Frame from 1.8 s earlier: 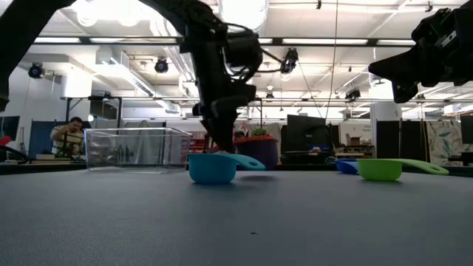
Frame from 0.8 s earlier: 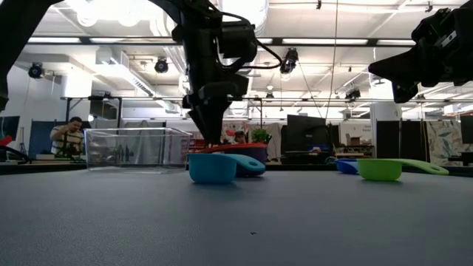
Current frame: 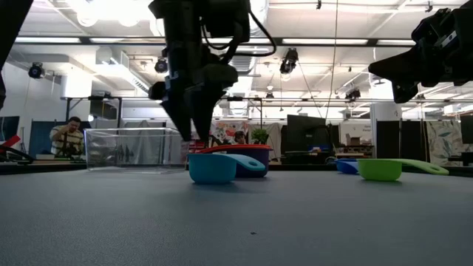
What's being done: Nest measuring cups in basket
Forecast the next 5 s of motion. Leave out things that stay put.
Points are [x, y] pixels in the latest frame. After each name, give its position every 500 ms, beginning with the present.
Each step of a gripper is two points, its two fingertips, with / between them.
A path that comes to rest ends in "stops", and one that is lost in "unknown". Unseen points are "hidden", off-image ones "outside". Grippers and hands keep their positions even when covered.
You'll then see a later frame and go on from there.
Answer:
teal measuring cup: [220, 167] [220, 167] [216, 166] [218, 141] [224, 125] [228, 124] [233, 124] [237, 132] [242, 146] stops
robot's left gripper: [189, 140]/[203, 140] [192, 157]/[212, 151] [187, 164]/[202, 160] [207, 147]/[207, 147] [222, 108]/[222, 108] [230, 113]/[230, 113] [243, 107]/[243, 107] [243, 122]/[243, 122] [255, 131]/[253, 131] [252, 107]/[250, 106] [229, 97]/[229, 97]

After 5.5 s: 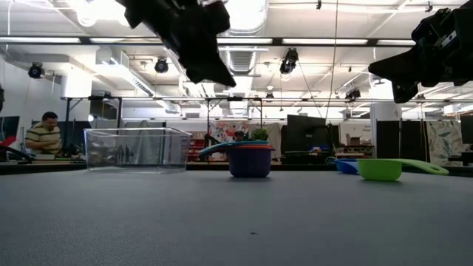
robot's left gripper: [235, 86]/[235, 86] [251, 61]/[251, 61] [239, 19]/[239, 19] [211, 31]/[211, 31] [210, 33]/[210, 33] [199, 14]/[199, 14] [193, 18]/[193, 18] [179, 23]/[179, 23] [179, 24]/[179, 24] [179, 31]/[179, 31] [179, 31]/[179, 31]
robot's right gripper: [376, 86]/[376, 86] [376, 87]/[376, 87] [376, 87]/[376, 87] [374, 68]/[374, 68] [368, 74]/[368, 74] [354, 63]/[354, 63] [347, 75]/[347, 75] [350, 79]/[350, 79] [361, 96]/[362, 96] [370, 130]/[372, 131] [378, 149]/[380, 148]

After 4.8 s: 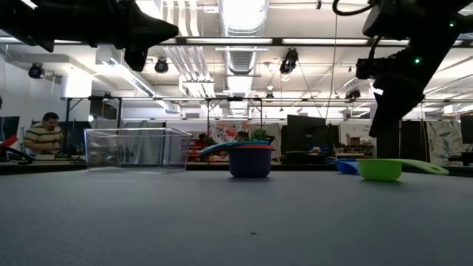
green measuring cup: [391, 169] [391, 169] [391, 169] [390, 169] [333, 143] [274, 95] [266, 112] [257, 130] [248, 147] stops
robot's left gripper: [179, 31]/[179, 31] [179, 31]/[179, 31] [179, 32]/[179, 32] [178, 35]/[178, 35] [178, 35]/[178, 35] [178, 35]/[178, 35] [178, 41]/[178, 41] [179, 43]/[179, 43] [179, 43]/[179, 43] [182, 51]/[182, 51] [188, 46]/[188, 46]
robot's right gripper: [374, 144]/[376, 143] [379, 151]/[381, 150] [373, 163]/[375, 163] [370, 180]/[371, 180] [331, 151]/[331, 151] [279, 110]/[279, 110] [255, 136]/[255, 136] [250, 127]/[255, 130] [252, 118]/[254, 117] [267, 125]/[260, 122] [264, 123]/[264, 123]

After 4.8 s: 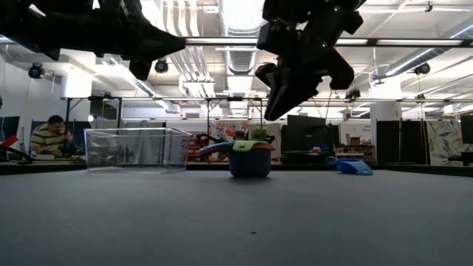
green measuring cup: [248, 147] [244, 147] [240, 147] stops
blue measuring cup: [353, 166] [353, 166] [353, 166] [353, 166] [353, 166] [353, 166] [354, 166] [354, 166] [354, 166] [354, 166] [334, 166]
robot's left gripper: [186, 45]/[186, 45] [190, 48]/[190, 48] [190, 46]/[190, 46] [189, 42]/[189, 42] [186, 36]/[186, 36] [187, 34]/[187, 34] [186, 40]/[186, 40] [186, 44]/[186, 44] stops
robot's right gripper: [267, 123]/[265, 123] [262, 153]/[262, 153] [220, 164]/[220, 164] [217, 157]/[217, 157] [296, 101]/[296, 101] [340, 142]/[344, 143] [343, 172]/[349, 171] [339, 154]/[343, 153] [343, 158]/[342, 155] [352, 171]/[349, 168] [346, 168]/[346, 167]

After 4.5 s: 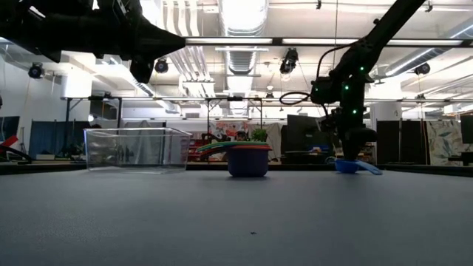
blue measuring cup: [354, 166] [334, 166] [313, 166] [303, 168] [302, 169] [302, 169] [302, 169] [301, 169] [295, 163] [266, 129] [242, 107]
robot's right gripper: [352, 171]/[349, 168] [346, 168]/[346, 167] [321, 164]/[321, 164] [304, 173]/[305, 174] [307, 166]/[308, 169] [296, 158]/[294, 157] [295, 159]/[292, 158] [295, 171]/[292, 169] [296, 171]/[295, 171] [298, 164]/[298, 164] [249, 111]/[249, 111]

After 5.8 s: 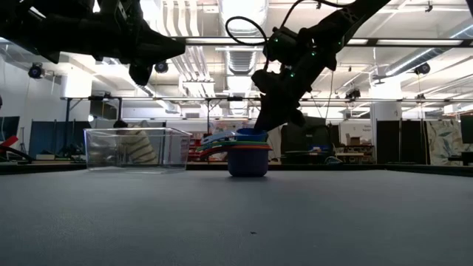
yellow measuring cup: hidden hidden hidden hidden hidden [466, 173] [407, 148] [256, 93] [247, 108] [239, 131] [237, 143]
robot's left gripper: [186, 49]/[186, 49] [185, 51]/[185, 51] [185, 52]/[185, 52] [185, 53]/[185, 53] [184, 55]/[184, 55] [184, 55]/[184, 55] [189, 56]/[189, 56] [190, 29]/[190, 29] [189, 25]/[189, 25] [189, 30]/[189, 30] [189, 40]/[189, 40]
robot's right gripper: [256, 136]/[258, 138] [260, 126]/[263, 129] [348, 125]/[344, 127] [448, 117]/[433, 121] outside/[469, 158] outside [402, 166]/[402, 166] [264, 108]/[264, 108] [260, 132]/[260, 132] [246, 132]/[248, 135] [262, 136]/[264, 137]

